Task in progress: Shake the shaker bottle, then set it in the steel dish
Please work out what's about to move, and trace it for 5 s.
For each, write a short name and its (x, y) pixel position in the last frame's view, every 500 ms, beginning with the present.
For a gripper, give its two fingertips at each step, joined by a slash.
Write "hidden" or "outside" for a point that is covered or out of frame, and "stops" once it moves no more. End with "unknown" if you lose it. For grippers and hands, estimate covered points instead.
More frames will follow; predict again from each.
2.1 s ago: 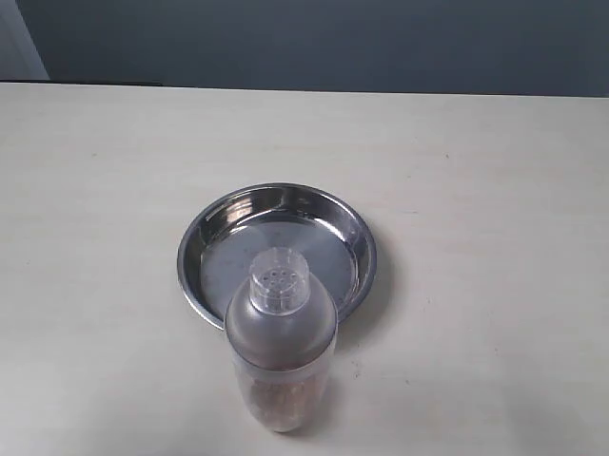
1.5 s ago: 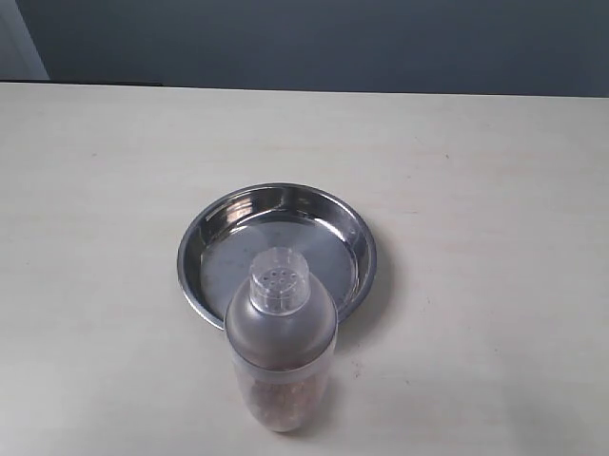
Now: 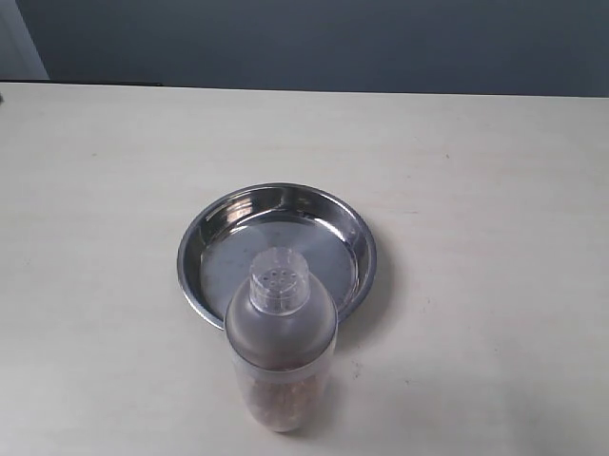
black robot gripper: outside (104, 232)/(120, 256) (179, 296)/(185, 315) (195, 346)/(200, 365) (201, 373)/(215, 409) (207, 377)/(232, 433) (184, 360)/(228, 408) (172, 344)/(229, 401) (202, 319)/(243, 418) (235, 306)/(262, 424) (263, 310)/(282, 424)

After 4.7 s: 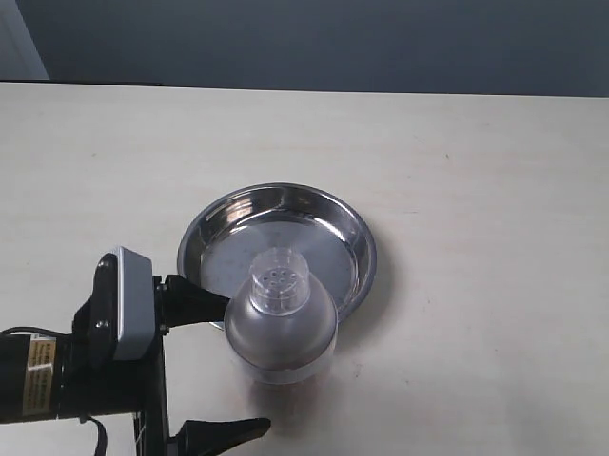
clear plastic shaker bottle: (282, 344) (282, 344) (282, 344) (282, 343) (281, 323) (276, 268) (262, 171) (251, 103) (239, 40) (231, 78) (241, 184)
black robot gripper: (247, 309)/(270, 425) (273, 310)/(290, 424) (295, 313)/(307, 421) (301, 320)/(311, 418) (303, 318)/(316, 407) (303, 275)/(325, 351) (309, 195)/(335, 264) (278, 120)/(326, 186) (254, 48)/(315, 101) (240, 89)/(297, 121) (230, 201)/(288, 245)

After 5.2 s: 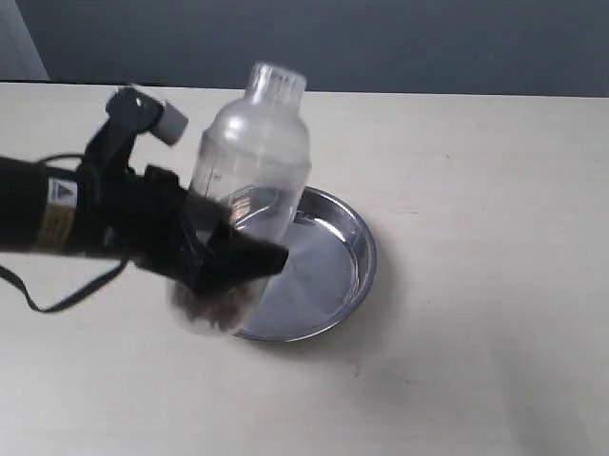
clear plastic shaker bottle: (244, 199) (138, 38) (119, 9) (127, 16) (135, 22) (143, 28) (178, 193) (188, 225) (182, 168) (210, 183) (215, 171)
black robot gripper: (229, 213)/(287, 257) (145, 14)/(226, 66) (133, 0)/(208, 4) (143, 0)/(219, 18) (152, 0)/(229, 32) (162, 0)/(239, 46) (164, 193)/(242, 248) (172, 235)/(253, 313) (183, 178)/(269, 287) (203, 200)/(279, 306) (210, 194)/(295, 295)

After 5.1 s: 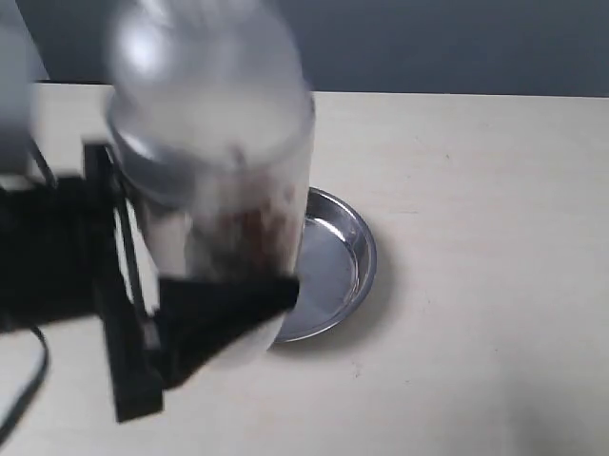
clear plastic shaker bottle: (214, 166) (176, 105) (200, 119) (233, 166) (235, 184) (232, 178) (232, 139) (241, 59) (195, 75) (165, 75) (216, 136)
black robot gripper: (211, 190)/(299, 291) (228, 105)/(291, 219) (233, 123)/(297, 241) (245, 176)/(296, 286) (247, 196)/(295, 308) (242, 191)/(291, 297) (245, 146)/(301, 242) (263, 45)/(334, 132) (221, 71)/(300, 175) (201, 62)/(277, 183) (222, 139)/(294, 247)

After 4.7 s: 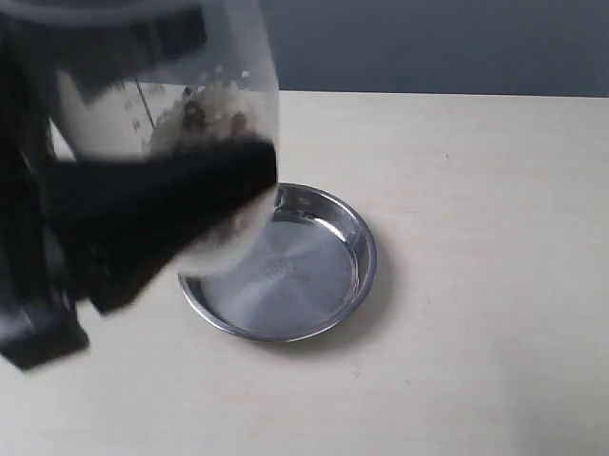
clear plastic shaker bottle: (157, 57) (255, 188) (268, 217) (245, 195) (216, 137) (187, 79) (173, 37) (221, 53) (254, 69) (228, 81) (192, 46)
black robot gripper: (206, 27)/(276, 162) (233, 214)/(305, 303) (251, 231)/(303, 312) (233, 207)/(288, 286) (198, 136)/(263, 215) (163, 65)/(238, 145) (146, 15)/(228, 95) (201, 52)/(276, 131) (242, 84)/(311, 157) (224, 100)/(289, 144) (185, 44)/(260, 91)

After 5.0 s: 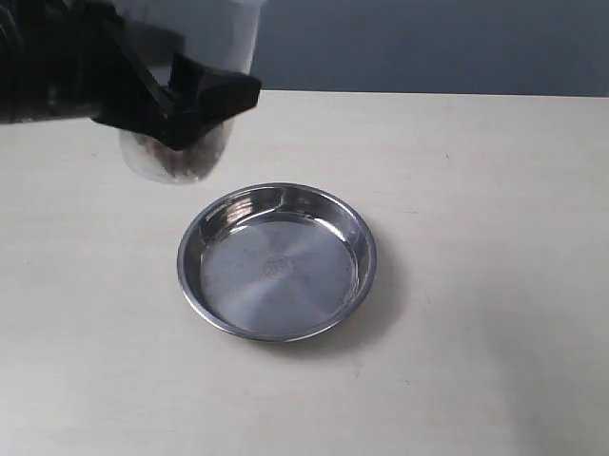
clear plastic shaker bottle: (192, 46) (226, 71) (220, 77) (213, 82) (216, 115) (234, 188) (217, 111) (262, 111) (283, 157) (285, 142) (289, 172)
black robot gripper: (185, 44)/(260, 91) (207, 82)/(285, 149) (215, 91)/(287, 147) (223, 101)/(289, 146) (234, 132)/(290, 176) (252, 198)/(290, 255) (232, 120)/(294, 180) (268, 108)/(329, 190) (281, 162)/(325, 216) (287, 152)/(324, 199) (291, 180)/(324, 224)

